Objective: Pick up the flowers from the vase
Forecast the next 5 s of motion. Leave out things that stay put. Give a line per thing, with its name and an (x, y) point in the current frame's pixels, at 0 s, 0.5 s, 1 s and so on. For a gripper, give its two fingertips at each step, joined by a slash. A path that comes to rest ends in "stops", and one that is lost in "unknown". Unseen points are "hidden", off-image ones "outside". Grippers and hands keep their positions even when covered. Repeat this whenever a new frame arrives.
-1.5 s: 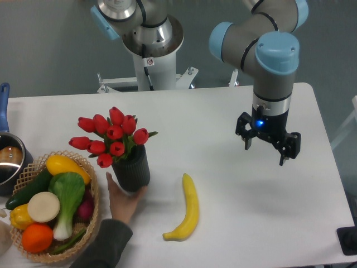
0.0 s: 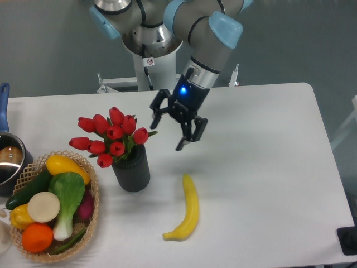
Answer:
red tulip bouquet: (114, 139) (114, 139) (114, 139) (118, 148) (122, 145) (130, 127) (166, 108) (224, 109) (264, 133) (275, 152) (281, 162)
dark ribbed vase: (131, 166) (131, 166) (131, 166) (133, 166) (139, 164) stops
gripper: (175, 148)/(151, 128) (148, 148)/(125, 124) (129, 160)/(109, 133) (128, 152)/(128, 151) (130, 147)/(130, 147) (136, 129)/(136, 129) (162, 111)/(162, 111) (224, 112)/(223, 111) (269, 141)/(261, 137) (273, 148)/(273, 148) (286, 158)/(286, 158)

